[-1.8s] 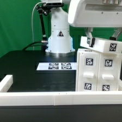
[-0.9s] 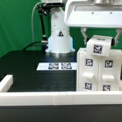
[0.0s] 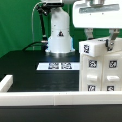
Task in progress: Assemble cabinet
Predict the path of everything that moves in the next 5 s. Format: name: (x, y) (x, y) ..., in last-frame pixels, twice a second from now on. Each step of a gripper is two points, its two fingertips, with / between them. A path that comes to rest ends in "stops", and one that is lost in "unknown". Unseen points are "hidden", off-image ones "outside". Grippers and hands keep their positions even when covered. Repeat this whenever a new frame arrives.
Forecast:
white cabinet top block: (102, 47) (104, 47) (104, 47) (103, 47) stops
gripper: (93, 45)/(107, 47) (98, 45)/(104, 47) (102, 45)/(101, 47) (103, 44)/(102, 47) (105, 37)/(107, 38) (102, 38)/(118, 38) (94, 39)/(121, 38) (92, 39)/outside (96, 40)/(121, 37) (95, 40)/(114, 39) (99, 38)/(109, 36)

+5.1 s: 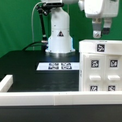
gripper: (98, 38)/(106, 35) (95, 44)/(103, 40) (97, 48)/(107, 43) (94, 48)/(105, 43) (92, 48)/(106, 44) (94, 47)/(103, 44) (93, 47)/(104, 44) (91, 46)/(108, 45) (92, 45)/(113, 46) (95, 44)/(115, 46) (99, 44)/(113, 47)

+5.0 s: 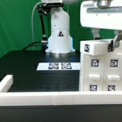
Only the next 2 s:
white cabinet top block: (103, 47) (104, 47) (104, 46) (101, 47) (100, 47)
white cabinet body with doors: (103, 73) (103, 73) (102, 73) (100, 73) (99, 73)
gripper: (99, 44)/(113, 47) (103, 44)/(110, 47) (107, 44)/(107, 47) (110, 43)/(110, 46) (110, 43)/(110, 47)

